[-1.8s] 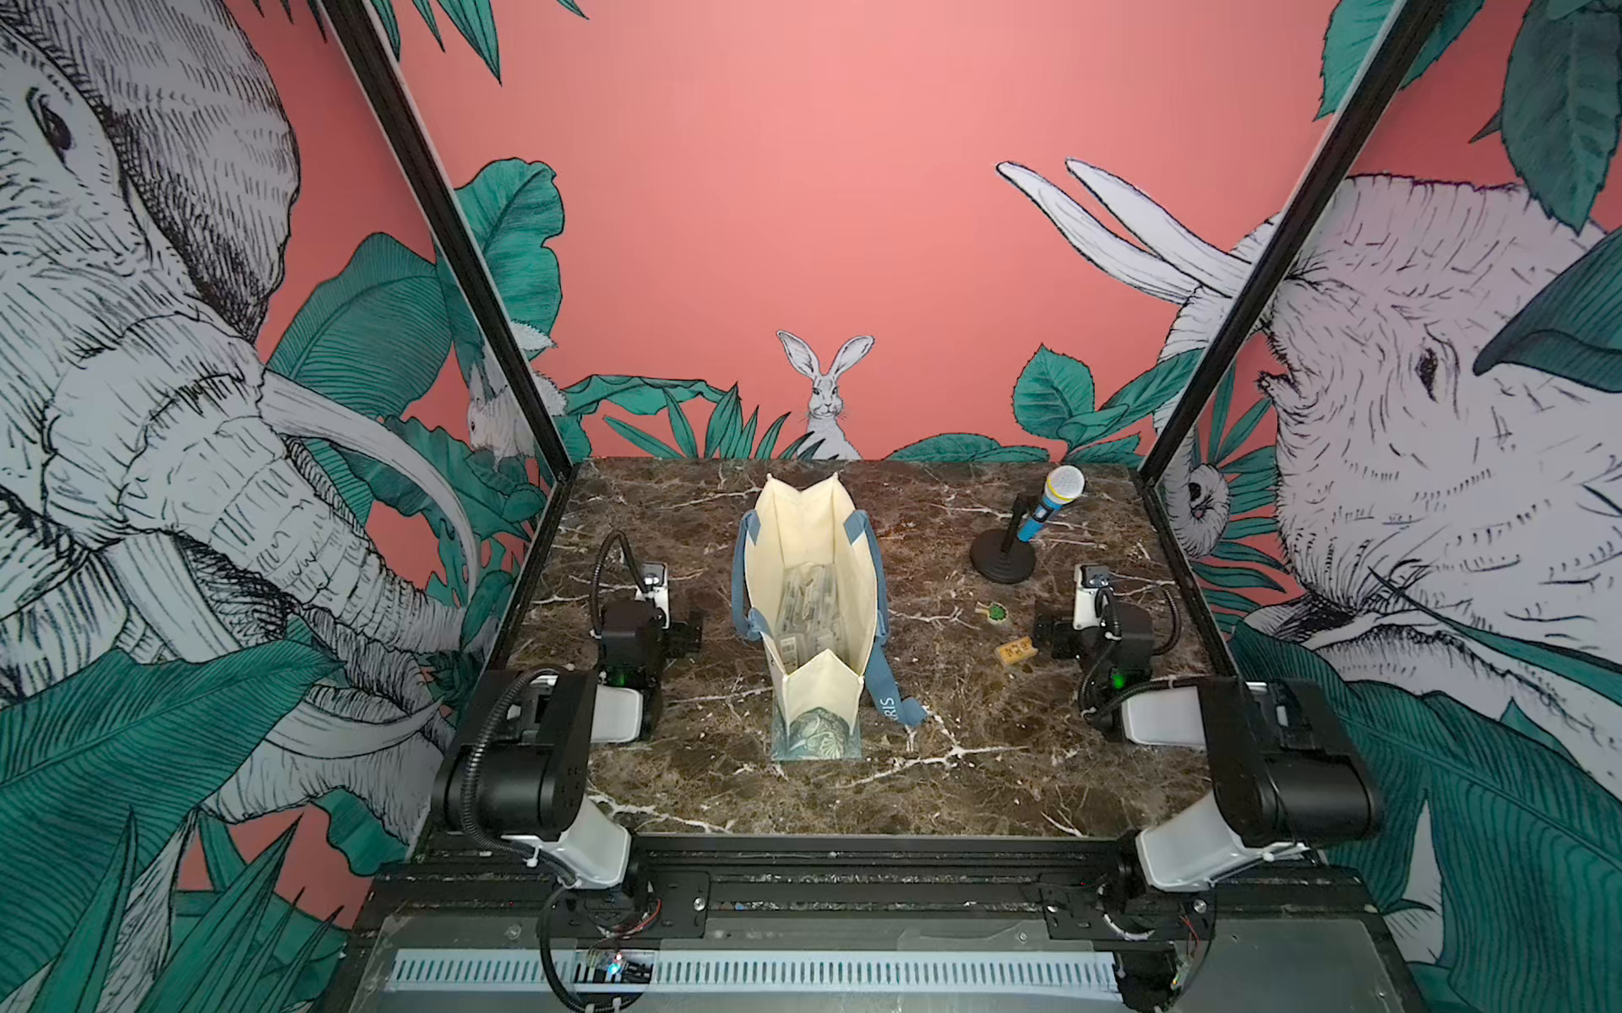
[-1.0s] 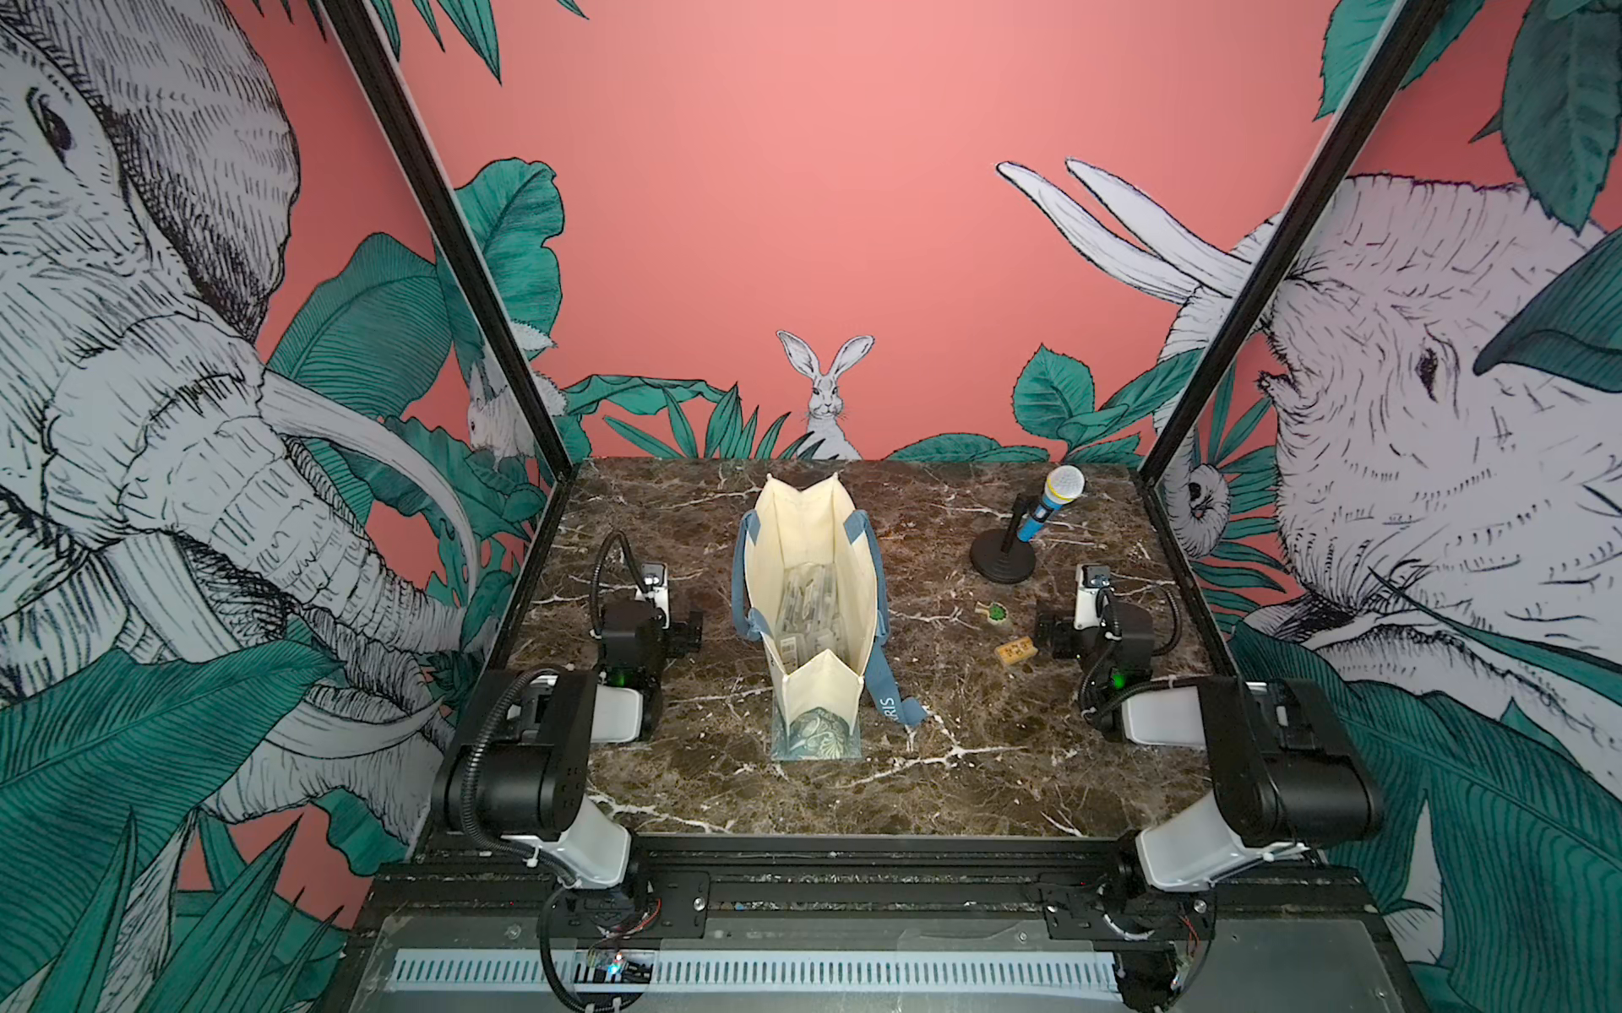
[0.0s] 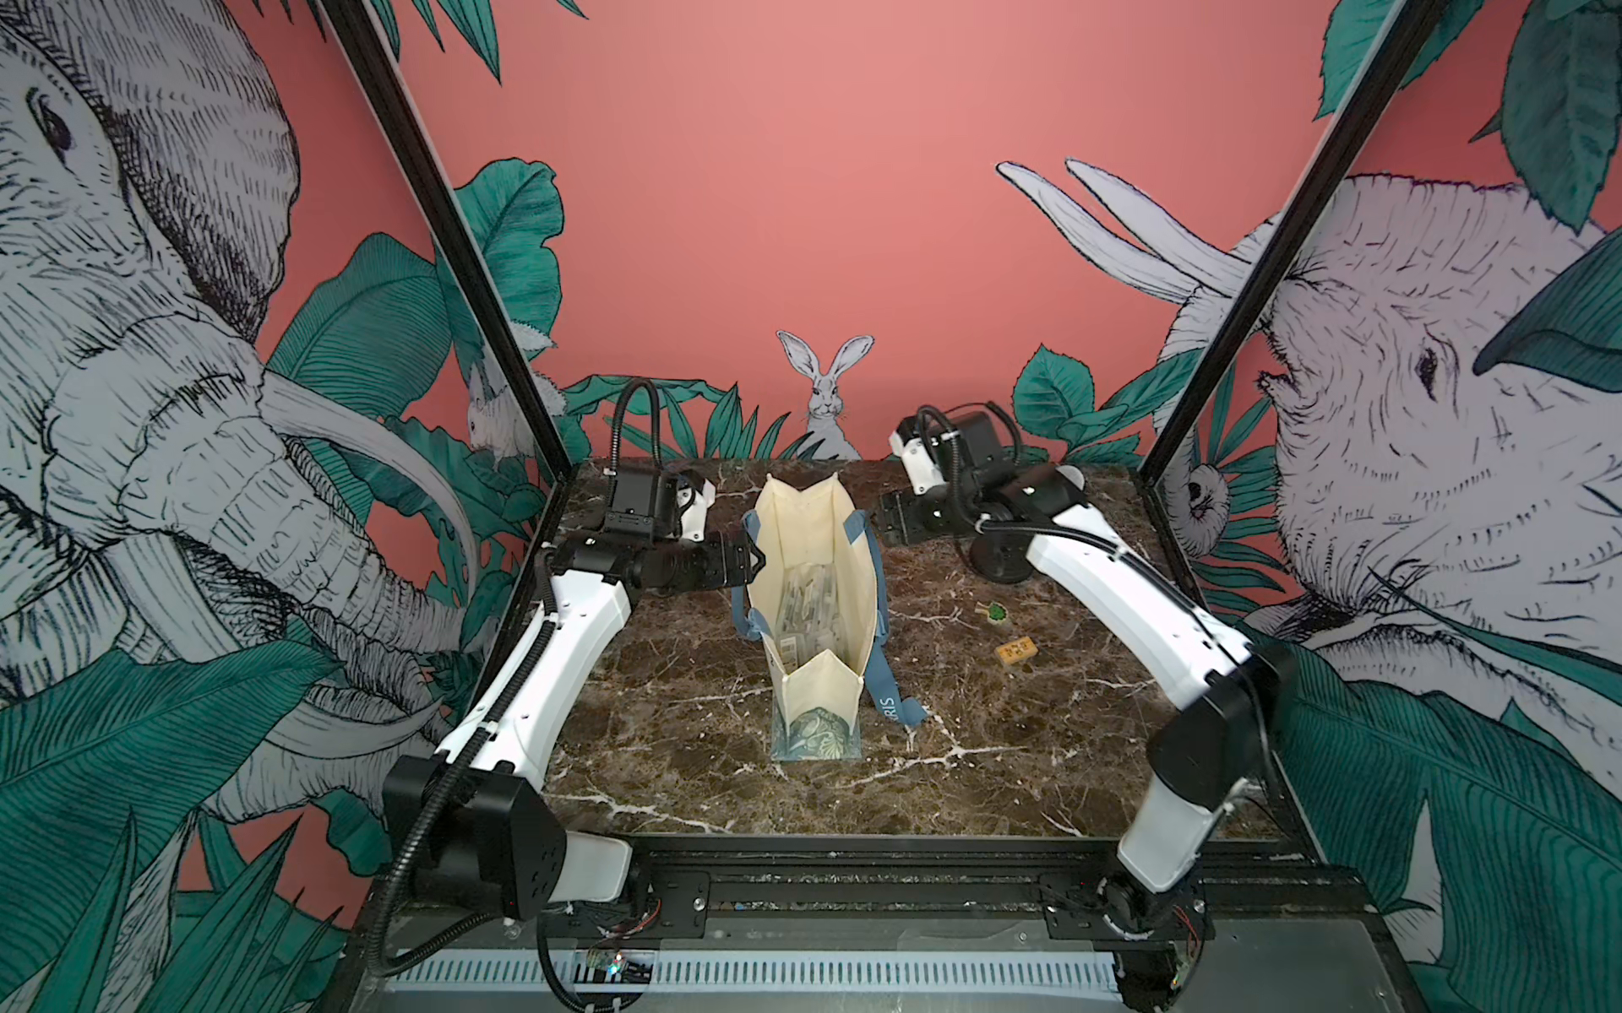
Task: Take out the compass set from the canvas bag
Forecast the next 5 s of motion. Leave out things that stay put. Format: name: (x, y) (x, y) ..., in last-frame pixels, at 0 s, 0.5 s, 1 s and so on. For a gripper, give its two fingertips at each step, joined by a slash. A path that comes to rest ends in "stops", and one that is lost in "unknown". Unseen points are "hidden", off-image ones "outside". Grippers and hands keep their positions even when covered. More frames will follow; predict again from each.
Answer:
clear compass case with white label: (811, 608) (813, 608) (815, 597) (798, 582) (787, 584) (790, 591) stops
robot's left gripper: (718, 568)/(766, 559) (763, 591)/(774, 588) (769, 557)/(769, 557) (775, 522)/(775, 522) (789, 527)/(789, 527) (779, 525)/(796, 529) (724, 548)/(763, 562) (738, 554)/(751, 561) (763, 525)/(766, 526) (772, 520)/(774, 522) (778, 521)/(780, 522)
robot's right gripper: (870, 518)/(915, 507) (847, 540)/(861, 536) (885, 555)/(886, 555) (900, 568)/(935, 555) (861, 518)/(895, 479) (864, 510)/(868, 506) (874, 510)/(874, 509) (885, 516)/(886, 516) (897, 523)/(913, 505) (836, 599)/(842, 581) (832, 657)/(837, 642)

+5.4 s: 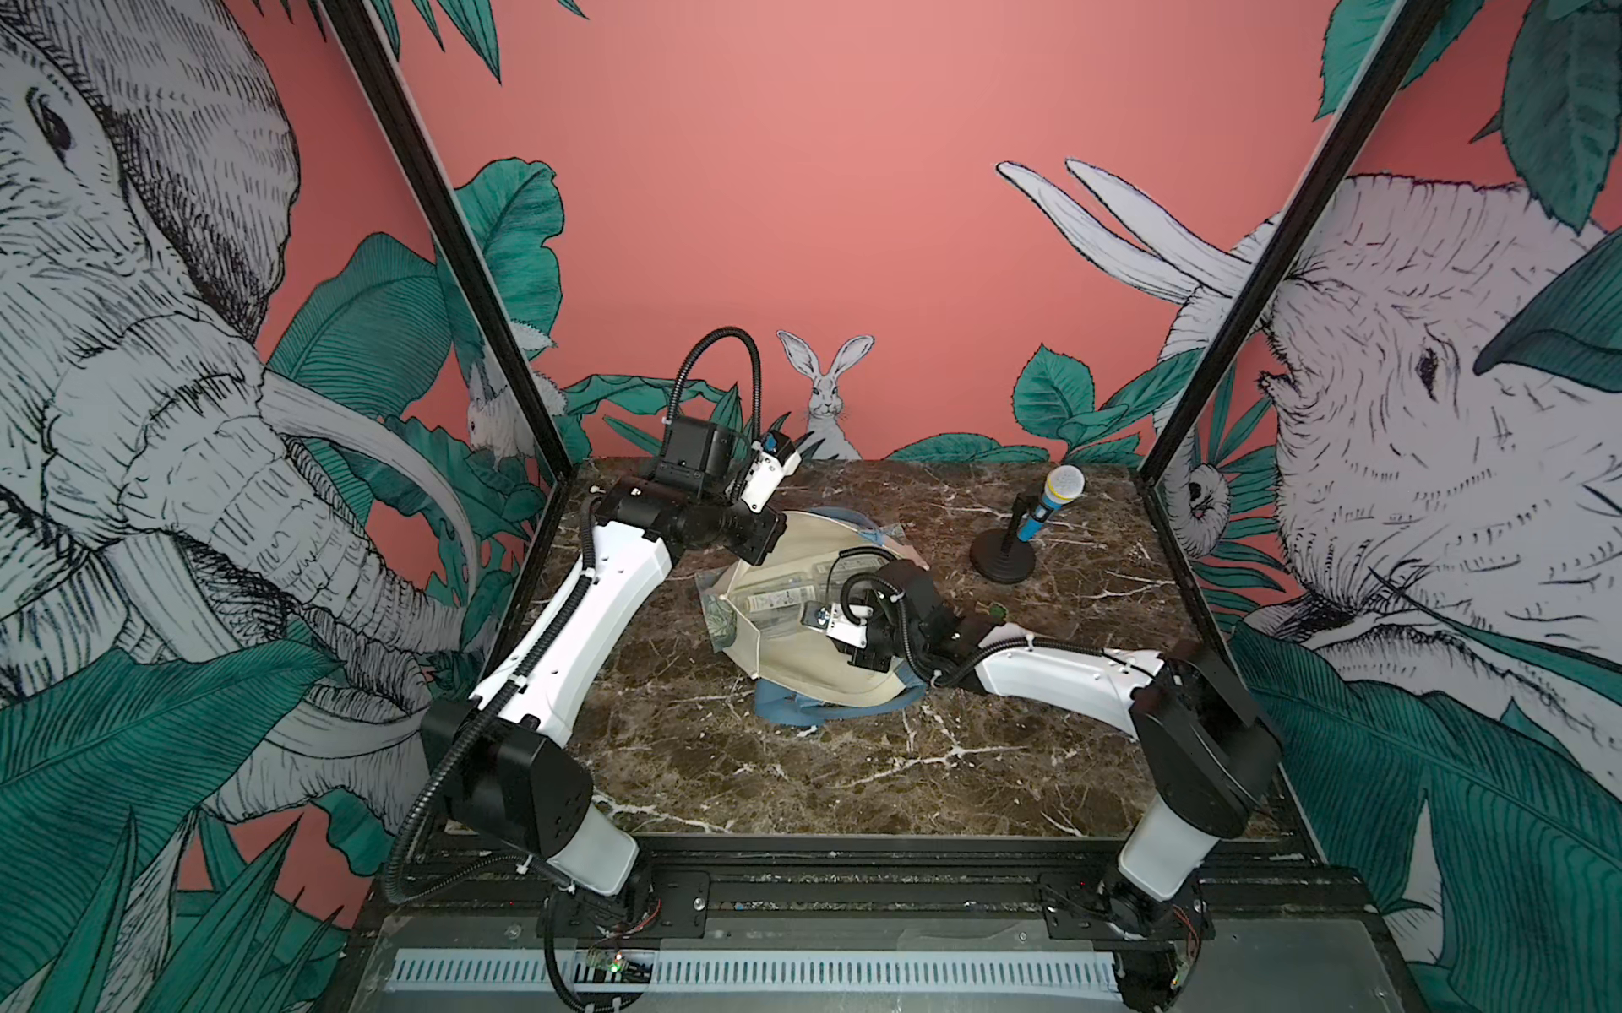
cream canvas bag with blue handles: (814, 610) (816, 626) (816, 623) (816, 621) (816, 623) (816, 625) (815, 622) (810, 616) (792, 606) stops
clear compass case with white label: (788, 603) (783, 610) hidden hidden hidden hidden hidden (803, 598) (857, 579) (927, 622) (962, 707)
robot's left gripper: (785, 527)/(787, 529) (792, 535)/(794, 537) (794, 534)/(796, 536) (793, 536)/(795, 538) (793, 536)/(795, 537) (792, 536)/(794, 538) (790, 536)/(792, 537) (775, 525)/(778, 527) (734, 506)/(736, 507) stops
robot's right gripper: (826, 639)/(830, 619) (789, 634)/(794, 601) (769, 632)/(777, 588) (763, 621)/(771, 589) (769, 628)/(780, 597) (775, 634)/(786, 609) (790, 630)/(801, 605) (807, 620)/(820, 594) (847, 600)/(866, 574) (922, 646)/(950, 635) (940, 693)/(967, 692)

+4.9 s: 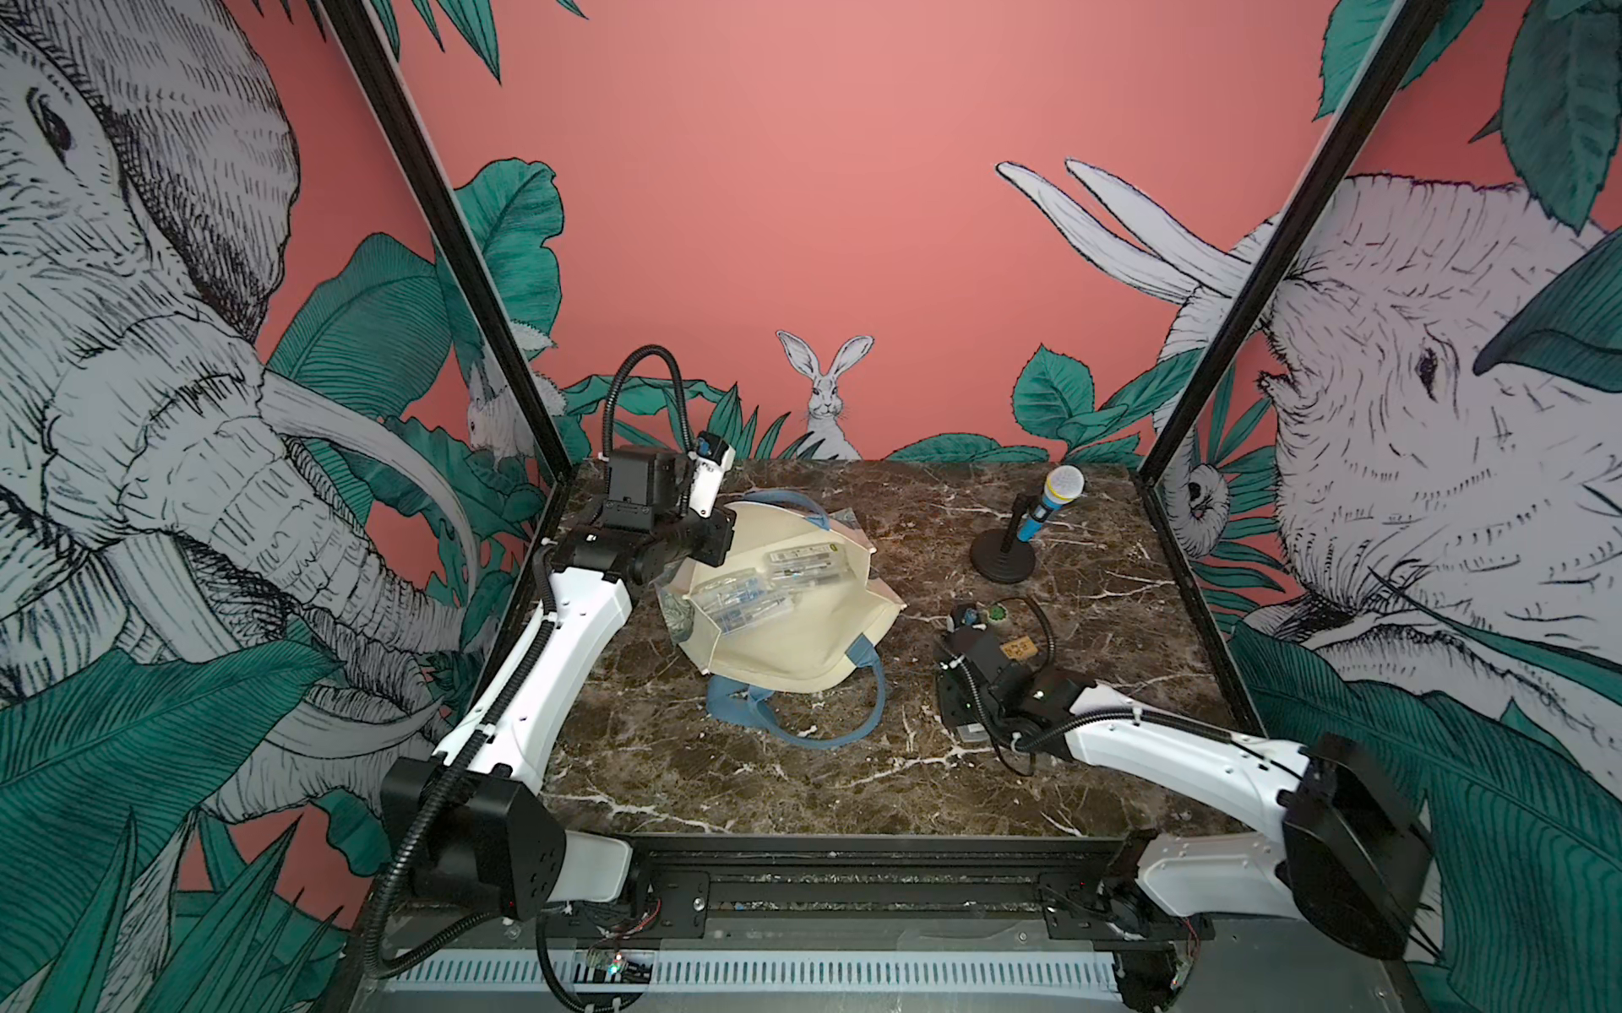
cream canvas bag with blue handles: (778, 603) (782, 604) (783, 605) (784, 608) (788, 614) (791, 620) stops
clear grey compass case: (748, 603) (751, 604) (753, 605) (753, 607) (754, 611) (755, 615) hidden hidden hidden hidden (786, 618)
robot's right gripper: (938, 683)/(966, 681) (939, 695)/(966, 697) (935, 698)/(967, 701) (936, 696)/(971, 699) (892, 662)/(909, 632) (800, 667)/(794, 634) (759, 642)/(752, 610) (768, 643)/(764, 616) (770, 645)/(768, 621) (784, 644)/(782, 620) (801, 642)/(801, 616)

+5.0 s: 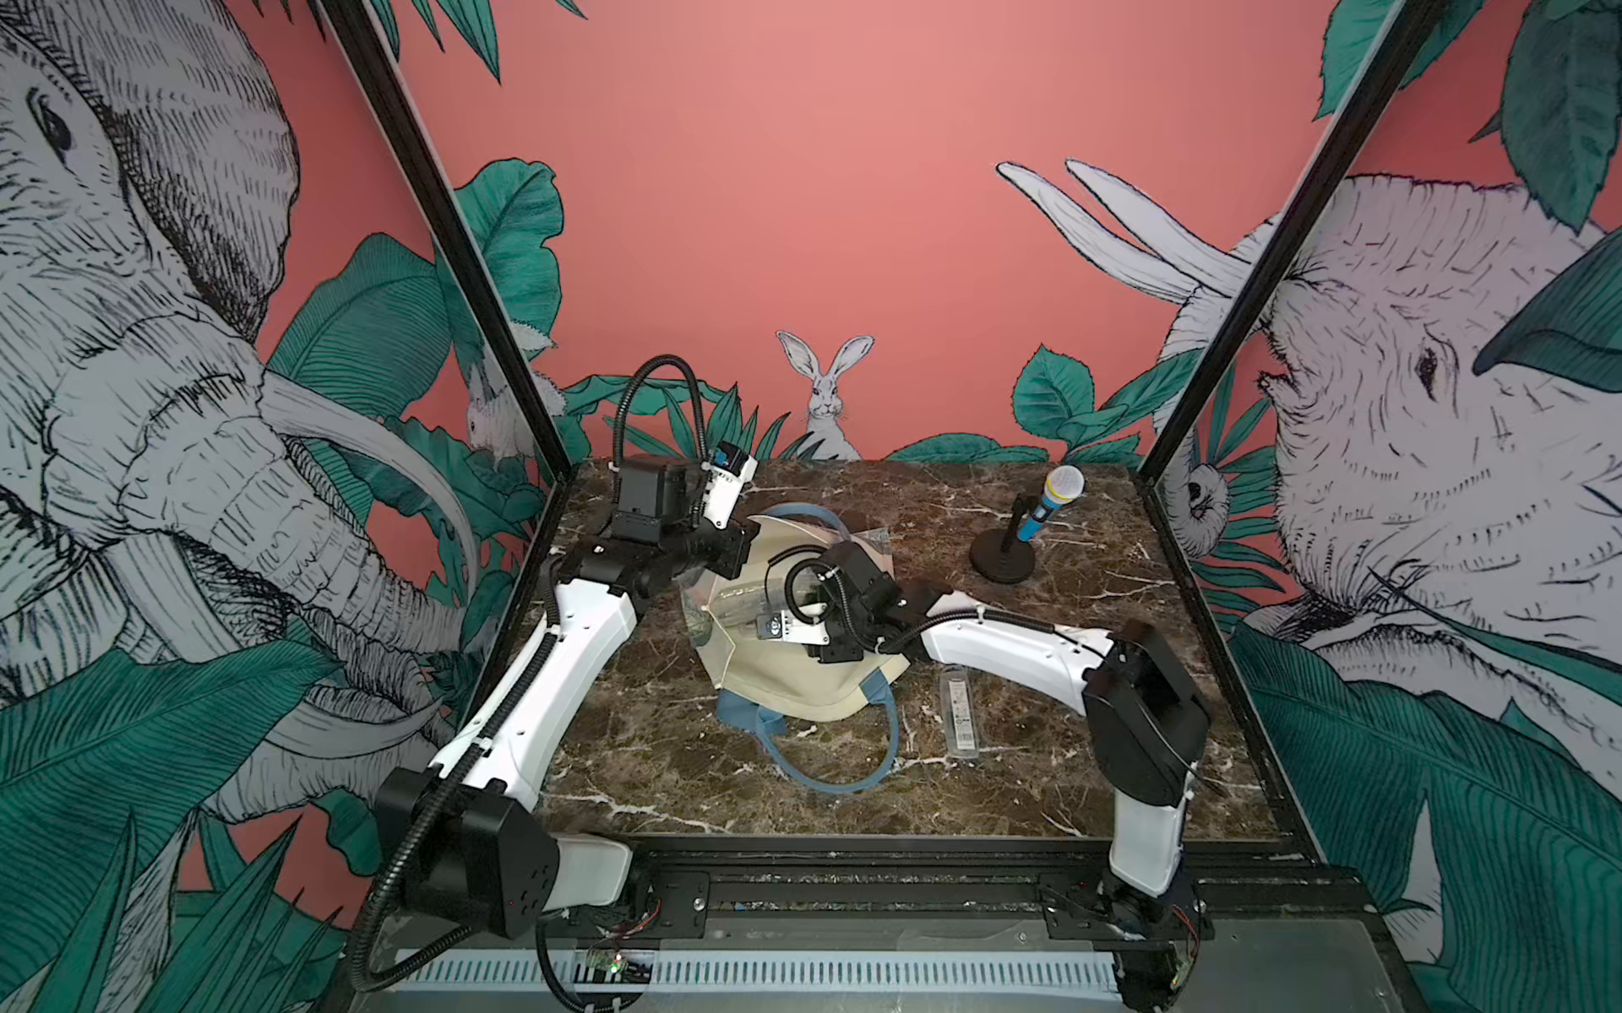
clear grey compass case: (783, 618) (823, 618) (921, 642) (998, 683) (1006, 713) stops
robot's right gripper: (800, 642)/(800, 617) (819, 649)/(822, 619) (914, 668)/(929, 644) (993, 695)/(1017, 693) (984, 698)/(1007, 701) (980, 694)/(1009, 697) (984, 677)/(1016, 679) (911, 653)/(928, 625) (831, 664)/(833, 635) (784, 659)/(785, 628) (747, 629)/(753, 593)

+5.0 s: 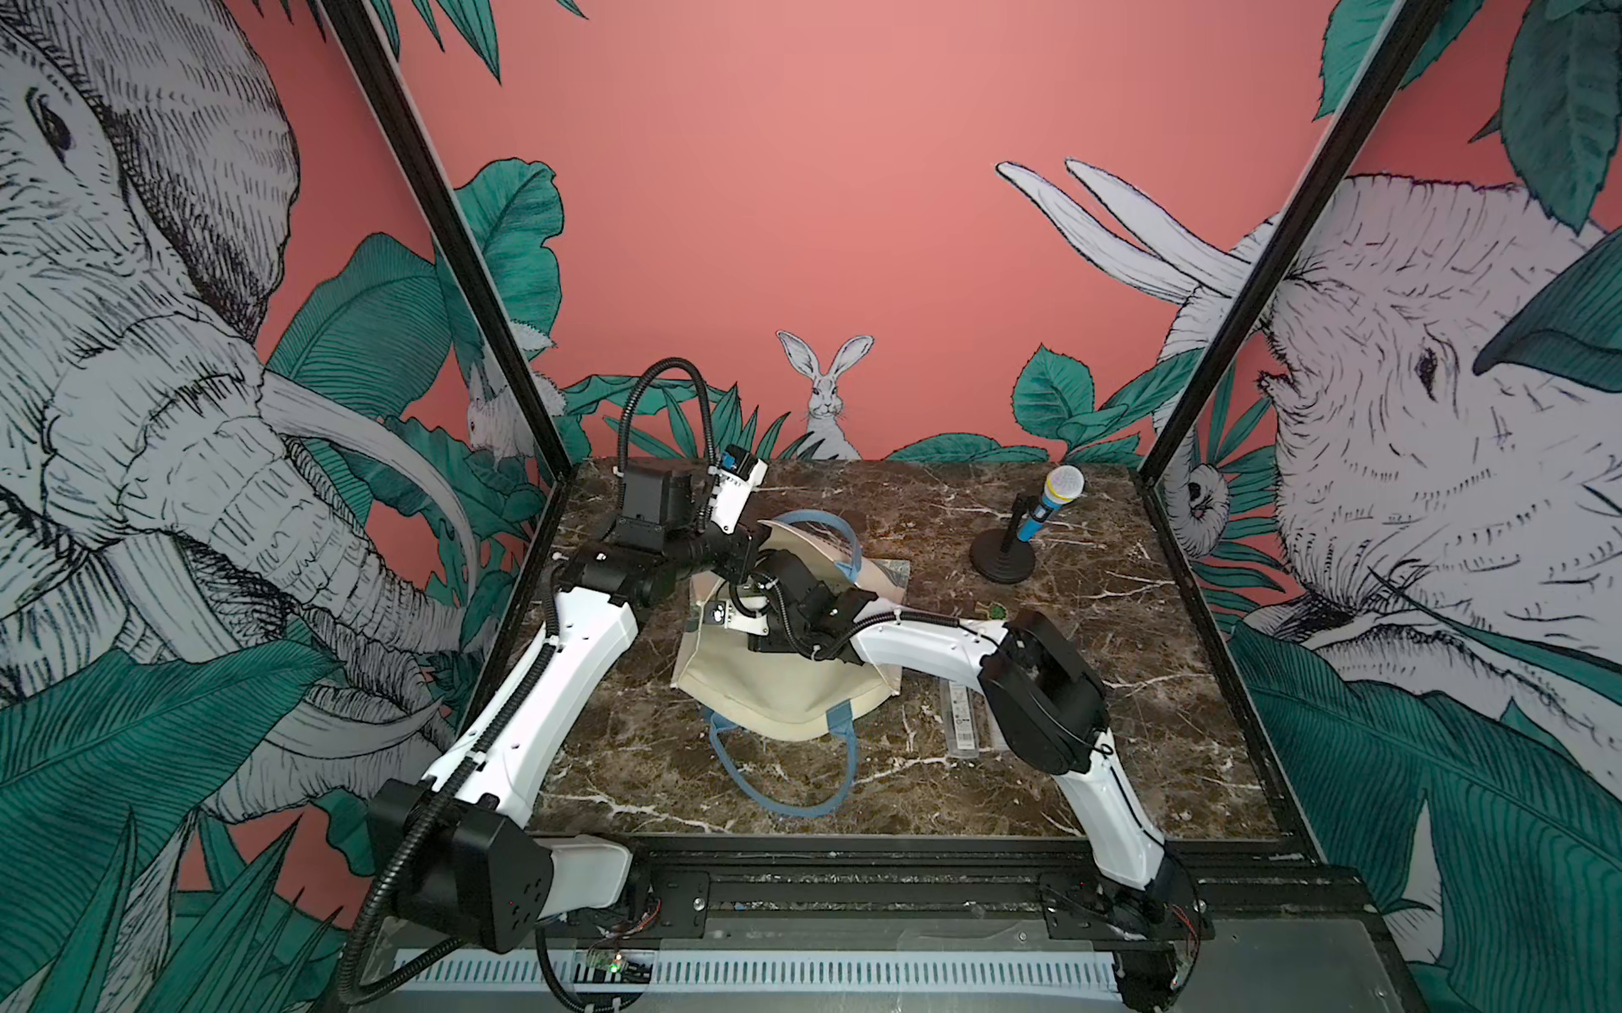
clear bluish compass case: hidden hidden hidden hidden hidden (832, 632) (931, 636) (1016, 662) (1047, 714) stops
robot's right gripper: (746, 628)/(753, 591) (753, 627)/(763, 599) (759, 642)/(768, 620) (767, 656)/(777, 635) (789, 660)/(801, 638) (834, 676)/(849, 652) (933, 674)/(955, 654) (1016, 697)/(1043, 696) (1028, 712)/(1054, 716) stops

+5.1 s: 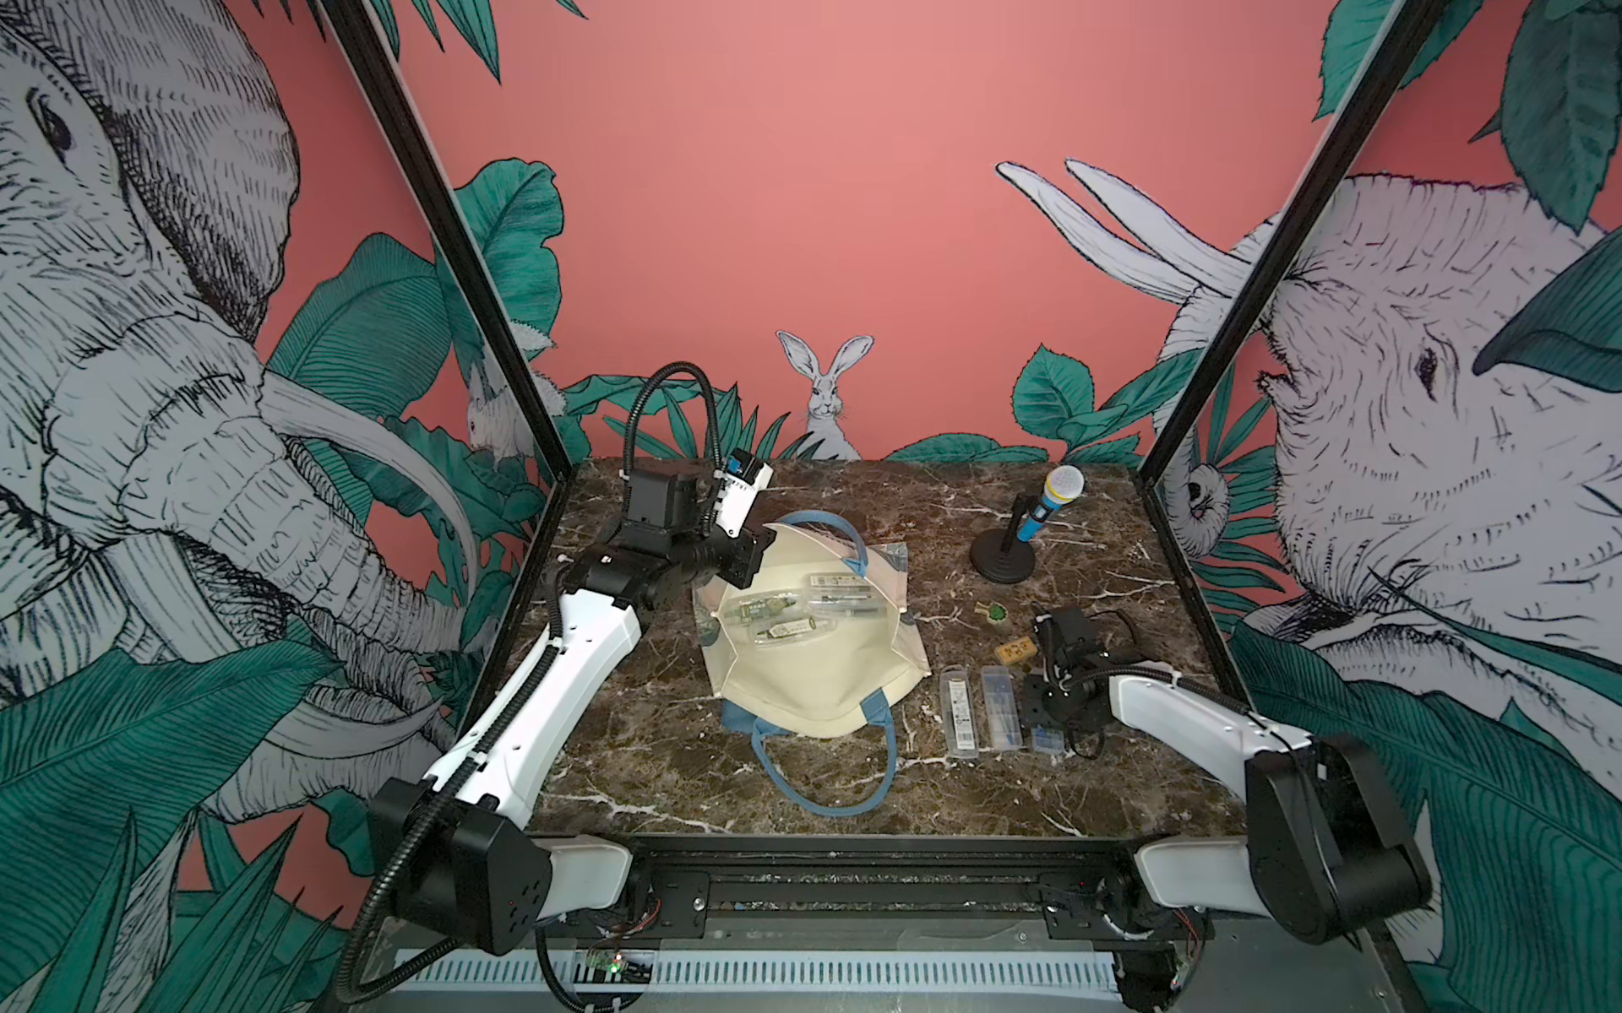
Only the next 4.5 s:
clear plastic compass case: (793, 626) (793, 626) (793, 626) (793, 626) hidden (773, 631) (775, 630) (777, 629) (789, 622) (852, 619)
robot's right gripper: (1025, 707)/(1056, 713) (1023, 706)/(1054, 711) (1008, 660)/(1041, 656) (839, 676)/(847, 647) (781, 663)/(785, 630) (765, 645)/(772, 610) (776, 664)/(791, 636) (779, 663)/(792, 643) (798, 657)/(814, 638) (833, 665)/(852, 645)

